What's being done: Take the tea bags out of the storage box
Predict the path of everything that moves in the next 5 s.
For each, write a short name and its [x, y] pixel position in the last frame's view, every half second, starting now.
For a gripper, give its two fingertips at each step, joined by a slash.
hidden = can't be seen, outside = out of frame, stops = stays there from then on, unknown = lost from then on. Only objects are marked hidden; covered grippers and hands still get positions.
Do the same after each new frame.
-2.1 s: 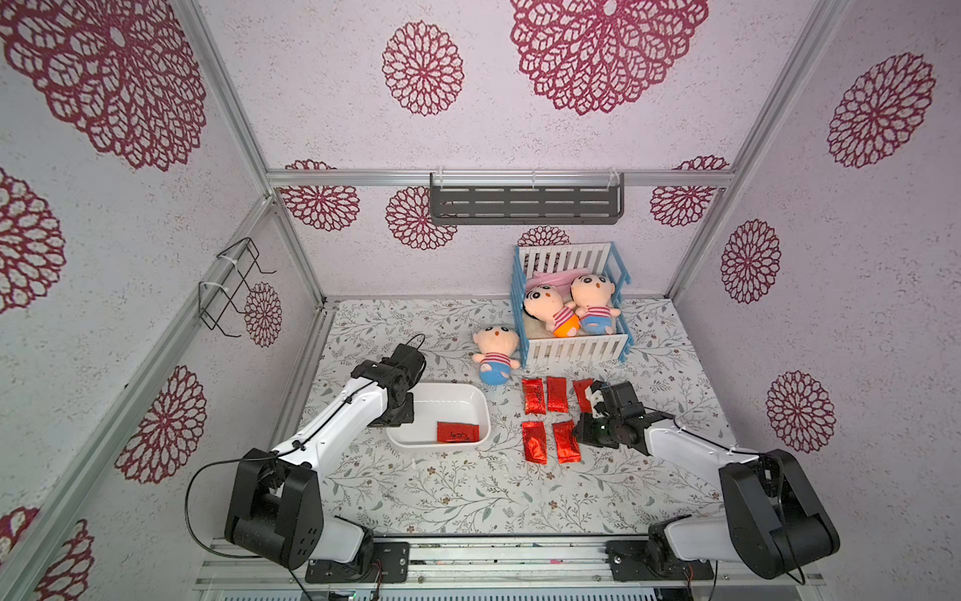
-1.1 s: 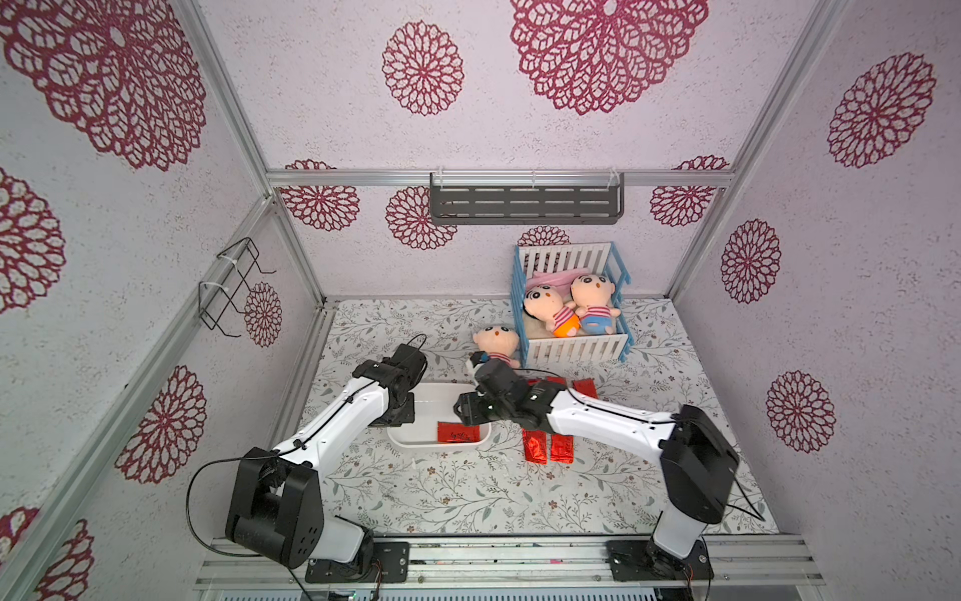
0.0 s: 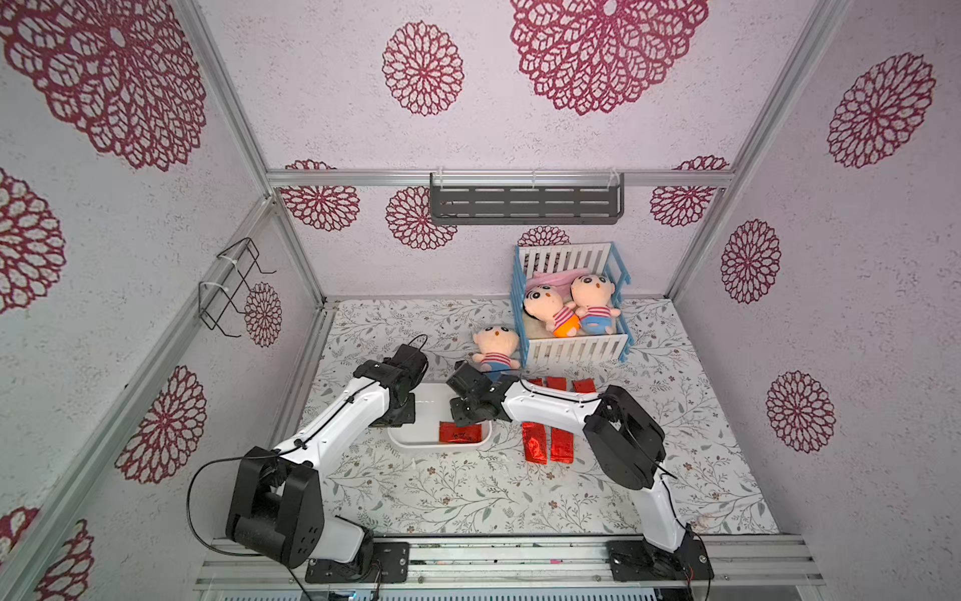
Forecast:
red tea bag: [459, 433] [461, 433] [447, 425] [440, 421] [444, 422] [445, 425] [446, 425] [462, 407] [516, 393] [586, 417] [593, 436]
right gripper: [459, 424]/[453, 413] [463, 415]/[456, 403] [478, 415]/[467, 401] [449, 410]/[453, 392] [444, 415]/[447, 401] [444, 418]/[447, 407] [444, 417]/[447, 410] [464, 400]/[465, 395] [524, 388]/[522, 382] [595, 416]/[594, 408] [599, 433]/[599, 425]

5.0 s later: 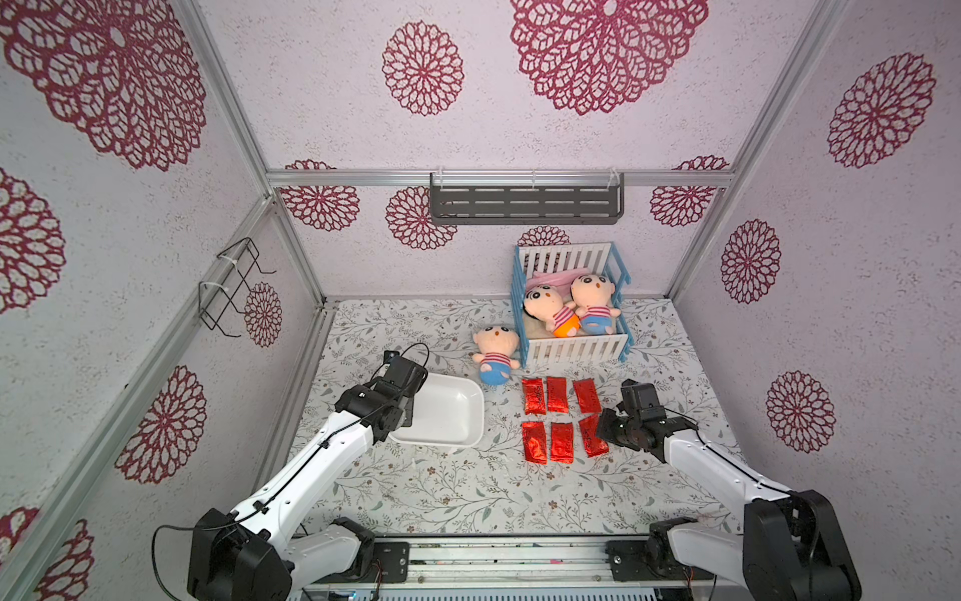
left gripper: [387, 419]/[395, 421] [389, 421]/[396, 422] [389, 421]/[396, 422] [390, 421]/[398, 422] [390, 421]/[398, 422] [391, 421]/[399, 422] [392, 416]/[402, 418] [386, 404]/[404, 406] [339, 400]/[365, 402] [330, 381]/[370, 377] [328, 376]/[373, 366]
right gripper: [599, 433]/[599, 425] [593, 433]/[593, 425] [594, 433]/[596, 425] [597, 437]/[599, 429] [599, 437]/[599, 430] [601, 432]/[601, 417] [603, 415]/[603, 395] [601, 398]/[605, 371] [608, 408]/[618, 380] [609, 403]/[621, 374] [608, 399]/[620, 371]

